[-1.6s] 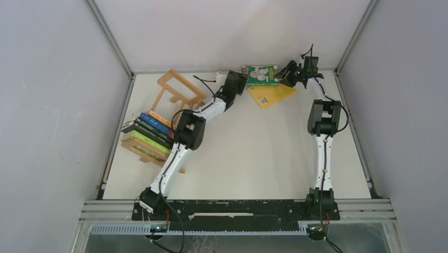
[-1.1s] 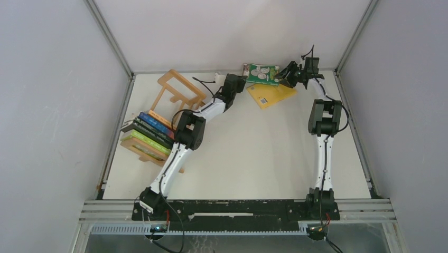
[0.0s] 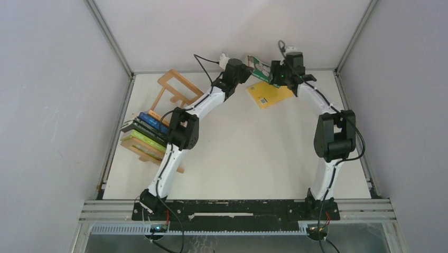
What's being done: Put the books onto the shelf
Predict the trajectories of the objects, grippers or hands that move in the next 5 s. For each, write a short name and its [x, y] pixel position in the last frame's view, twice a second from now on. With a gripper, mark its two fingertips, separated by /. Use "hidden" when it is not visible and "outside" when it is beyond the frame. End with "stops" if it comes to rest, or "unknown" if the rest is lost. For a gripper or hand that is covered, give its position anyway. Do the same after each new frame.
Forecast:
green book: [263, 72] [261, 73] [259, 74] [257, 75] [255, 75] [253, 74] [245, 77] [227, 85] [205, 92] [182, 100] [167, 107]
robot's left gripper: [251, 72]/[253, 69] [254, 73]/[256, 71] [252, 73]/[255, 71] [251, 71]/[253, 69] [251, 69]/[253, 66] [243, 65]/[247, 61] [208, 37]/[215, 27] [167, 61]/[175, 50] [135, 69]/[141, 56] [135, 70]/[142, 58] [131, 75]/[138, 64]
robot's right gripper: [271, 79]/[282, 79] [268, 88]/[279, 84] [261, 84]/[272, 79] [260, 84]/[271, 79] [261, 81]/[264, 80] [255, 77]/[260, 74] [256, 75]/[260, 73] [220, 82]/[224, 79] [189, 91]/[192, 88] [173, 97]/[175, 93] [167, 110]/[170, 106]

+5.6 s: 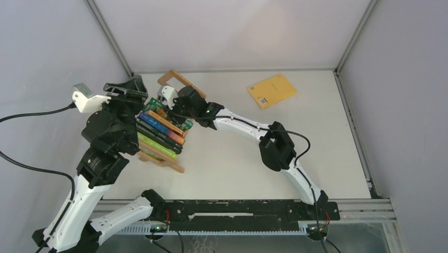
robot's left gripper: [132, 85]/[139, 75] [133, 87]/[140, 76] [135, 89]/[142, 79] [134, 88]/[141, 77] [137, 79]/[144, 67] [160, 66]/[169, 55] [209, 59]/[221, 52] [244, 76]/[255, 72] [252, 90]/[261, 86] [249, 95]/[257, 90] [251, 97]/[259, 92]
robot's right gripper: [167, 117]/[169, 114] [165, 119]/[166, 115] [163, 121]/[166, 116] [163, 125]/[168, 115] [167, 117]/[172, 107] [199, 100]/[206, 93] [236, 81]/[245, 78] [278, 73]/[286, 77] [293, 72]/[299, 77] [291, 74]/[296, 80] [288, 79]/[293, 85]

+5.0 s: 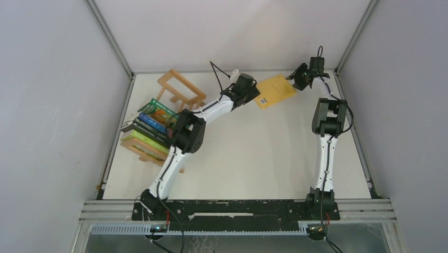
yellow book: [272, 91] [271, 93] [270, 94] [268, 97] [266, 99] [260, 100] [242, 109] [232, 114] stops
robot's left gripper: [251, 98]/[259, 92] [252, 100]/[260, 95] [250, 100]/[258, 95] [245, 108]/[254, 104] [247, 92]/[256, 88] [263, 80]/[272, 76] [280, 92]/[289, 89] [256, 102]/[267, 99] [235, 114]/[246, 110] [228, 126]/[238, 121] [225, 128]/[234, 121]
robot's right gripper: [288, 79]/[293, 85] [285, 81]/[290, 88] [285, 85]/[289, 92] [280, 95]/[285, 102] [275, 98]/[280, 104] [273, 98]/[279, 104] [264, 108]/[270, 114] [264, 109]/[269, 115] [262, 98]/[268, 103] [250, 89]/[257, 93] [246, 96]/[253, 99]

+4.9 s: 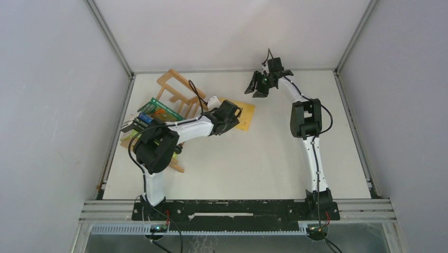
yellow book: [232, 114] [233, 114] [233, 115] [234, 116] [236, 116] [238, 115] [242, 110] [245, 105] [239, 109] [232, 113] [230, 113]
robot's left gripper: [225, 128]/[235, 121] [224, 128]/[234, 122] [222, 127]/[231, 120] [224, 126]/[233, 120] [224, 125]/[234, 119] [225, 123]/[235, 117] [229, 107]/[239, 101] [240, 96]/[249, 90] [255, 104]/[265, 99] [251, 110]/[260, 105] [226, 109]/[238, 103]
robot's right gripper: [246, 93]/[253, 97] [243, 102]/[250, 105] [245, 110]/[251, 113] [245, 112]/[252, 114] [246, 114]/[253, 116] [247, 115]/[254, 118] [248, 117]/[255, 120] stops

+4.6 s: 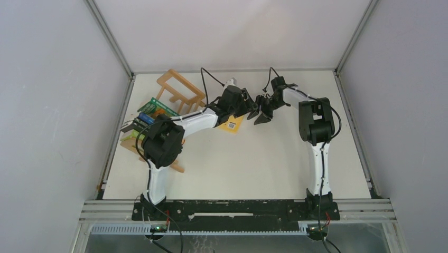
yellow book: [230, 114] [230, 113] [230, 112] [230, 112] [231, 113] [236, 116] [239, 122] [239, 126] [240, 130] [243, 132] [244, 134]
robot's left gripper: [246, 110]/[256, 105] [221, 107]/[233, 102] [214, 107]/[228, 101] [213, 103]/[226, 97] [216, 106]/[229, 101] [223, 110]/[236, 104] [225, 120]/[238, 116] [223, 127]/[236, 123] [226, 133]/[239, 127] [231, 139]/[242, 132] [234, 143]/[242, 138]
robot's right gripper: [248, 120]/[254, 124] [248, 114]/[254, 119] [249, 107]/[255, 111] [248, 104]/[254, 108] [247, 102]/[254, 107] [248, 105]/[255, 110] [248, 112]/[255, 116] [246, 113]/[251, 118] [245, 108]/[249, 112] [243, 106]/[247, 110] [234, 110]/[238, 114]

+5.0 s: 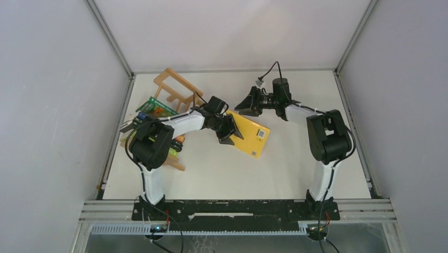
yellow book: [244, 133] [246, 142] [248, 151] [255, 153] [255, 152] [256, 151] [256, 149] [257, 148] [258, 146] [259, 142] [262, 139]
robot's left gripper: [234, 143]/[242, 138] [231, 145]/[239, 140] [226, 140]/[234, 135] [231, 140]/[238, 135] [223, 140]/[234, 134] [226, 136]/[237, 132] [233, 138]/[242, 134] [235, 144]/[244, 140] [241, 151]/[249, 147] [244, 144]/[252, 139] [248, 141]/[255, 135]
robot's right gripper: [234, 110]/[238, 113] [234, 118]/[239, 120] [235, 155]/[241, 158] [246, 154]/[254, 155] [264, 154]/[276, 158] [265, 164]/[275, 170] [262, 155]/[270, 161] [264, 139]/[271, 145] [263, 130]/[270, 136] stops

